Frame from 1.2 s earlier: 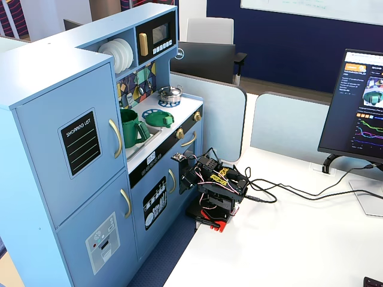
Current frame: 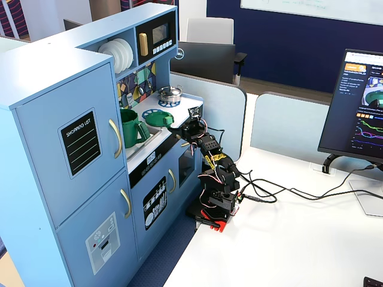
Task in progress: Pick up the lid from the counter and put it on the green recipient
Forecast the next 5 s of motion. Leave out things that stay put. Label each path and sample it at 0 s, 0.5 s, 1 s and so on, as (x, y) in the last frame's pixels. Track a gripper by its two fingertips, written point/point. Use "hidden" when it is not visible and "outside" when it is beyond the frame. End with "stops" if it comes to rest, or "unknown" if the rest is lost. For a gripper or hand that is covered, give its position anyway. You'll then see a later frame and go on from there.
green lid: (159, 119) (159, 119) (159, 119) (155, 110) (146, 106) (137, 108) (128, 111) stops
black robot gripper: (167, 129)/(177, 127) (162, 124)/(174, 121) (161, 121)/(169, 118) (158, 113)/(165, 109) (151, 108)/(157, 104) (142, 110)/(148, 105) (133, 111)/(138, 106) (132, 114)/(138, 108) (134, 114)/(145, 105) (150, 139)/(157, 132) (165, 166)/(169, 163)

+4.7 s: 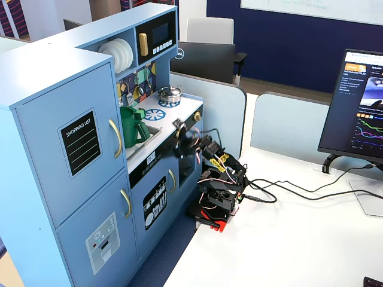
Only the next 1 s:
black robot gripper: (160, 156)/(163, 151) (169, 173)/(172, 170) (178, 191)/(181, 189)

